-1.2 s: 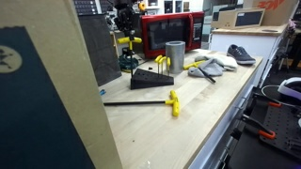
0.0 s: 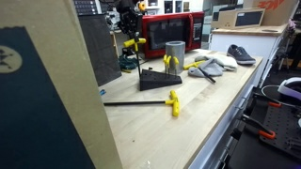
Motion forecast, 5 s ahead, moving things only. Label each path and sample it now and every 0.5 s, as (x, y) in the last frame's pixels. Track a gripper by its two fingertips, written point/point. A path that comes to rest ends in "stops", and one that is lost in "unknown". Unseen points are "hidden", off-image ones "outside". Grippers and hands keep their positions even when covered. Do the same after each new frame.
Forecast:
large yellow T-handle hex key: (136, 55) (135, 39) (133, 23) (134, 17) (146, 20) (161, 26) (182, 40) (204, 53) (217, 61) (219, 59) (218, 67)
gripper: (133, 43)/(136, 42) (132, 30)/(136, 30) (132, 10)/(135, 9) outside (140, 3)/(145, 1) (156, 6)/(161, 3) (184, 24)/(188, 21) (205, 42)/(209, 40) (217, 50)/(220, 48) (218, 48)/(221, 46) (215, 45)/(220, 43)

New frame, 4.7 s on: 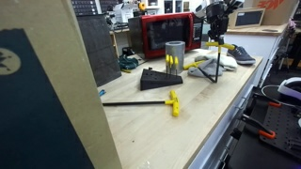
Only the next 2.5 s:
large yellow T-handle hex key: (219, 58) (217, 74) stops
gripper: (218, 47)/(221, 45) (209, 40)/(216, 38) (189, 20)/(199, 19) (169, 10)/(179, 10) (157, 15)/(169, 14) (152, 22)/(165, 21)

